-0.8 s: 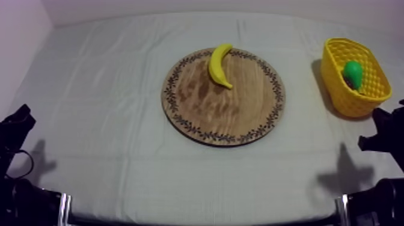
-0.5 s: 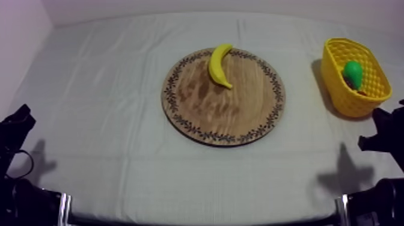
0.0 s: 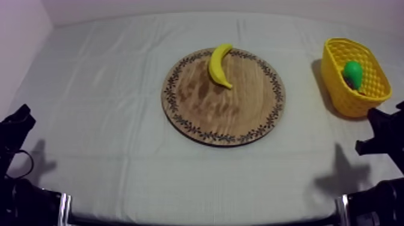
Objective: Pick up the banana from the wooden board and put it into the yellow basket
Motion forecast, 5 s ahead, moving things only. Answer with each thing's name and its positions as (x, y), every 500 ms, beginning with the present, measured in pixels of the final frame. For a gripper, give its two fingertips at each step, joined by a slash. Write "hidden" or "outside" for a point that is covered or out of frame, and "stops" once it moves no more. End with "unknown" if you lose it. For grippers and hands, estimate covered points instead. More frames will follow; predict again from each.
robot's right gripper: (372, 112)/(373, 112) (361, 114)/(361, 113) (360, 91)/(360, 91) (333, 17)/(333, 17) outside (227, 2)/outside (218, 20)/(259, 16) (209, 51)/(247, 45) (197, 63)/(233, 56) (203, 60)/(226, 56) (212, 60)/(226, 57)

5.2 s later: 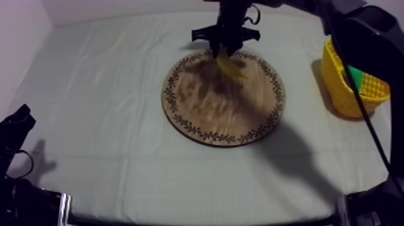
yellow banana: (227, 60) (260, 44) (292, 29) (329, 29) (369, 39) (375, 56) (359, 72) (352, 78) stops
robot's right gripper: (215, 53)/(228, 50) (226, 25)/(242, 22) (262, 8)/(278, 7) (328, 10)/(343, 11) (371, 25)/(383, 27) (363, 40)/(376, 41) (346, 62)/(360, 63) (337, 57)/(369, 59) (361, 51)/(393, 55) (378, 79)/(401, 79) (379, 111)/(382, 111)

